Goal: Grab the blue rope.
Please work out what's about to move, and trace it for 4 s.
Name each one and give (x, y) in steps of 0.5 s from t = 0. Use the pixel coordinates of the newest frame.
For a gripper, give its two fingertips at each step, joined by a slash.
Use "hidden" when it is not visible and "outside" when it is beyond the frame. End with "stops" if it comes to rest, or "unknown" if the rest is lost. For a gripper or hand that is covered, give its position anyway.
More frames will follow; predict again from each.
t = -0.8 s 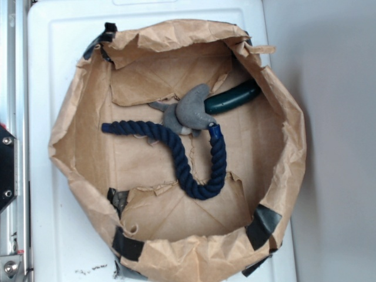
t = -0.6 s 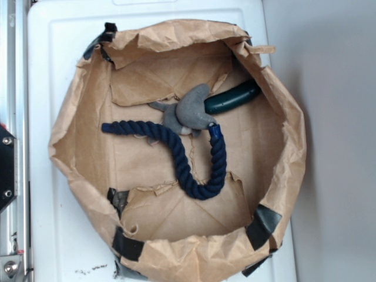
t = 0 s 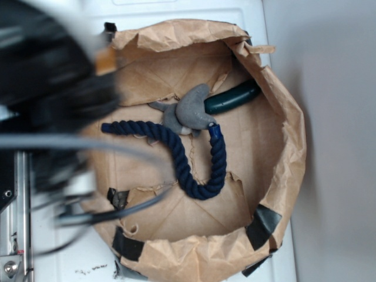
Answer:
dark blue rope: (179, 155) (179, 155) (179, 155) (179, 155) (179, 155) (179, 156) (180, 158) (178, 159) (162, 153)
gray plush toy: (187, 112) (187, 112) (187, 112) hidden (187, 112) (185, 113) (182, 116) (187, 114) (193, 108)
black robot gripper: (62, 103)/(62, 144) (191, 91)/(187, 132) (188, 91)/(184, 132) (177, 108)/(175, 151) (163, 110)/(160, 150) (157, 112)/(153, 148) (156, 123)/(152, 146) (147, 132)/(144, 146) (133, 131)/(130, 146)

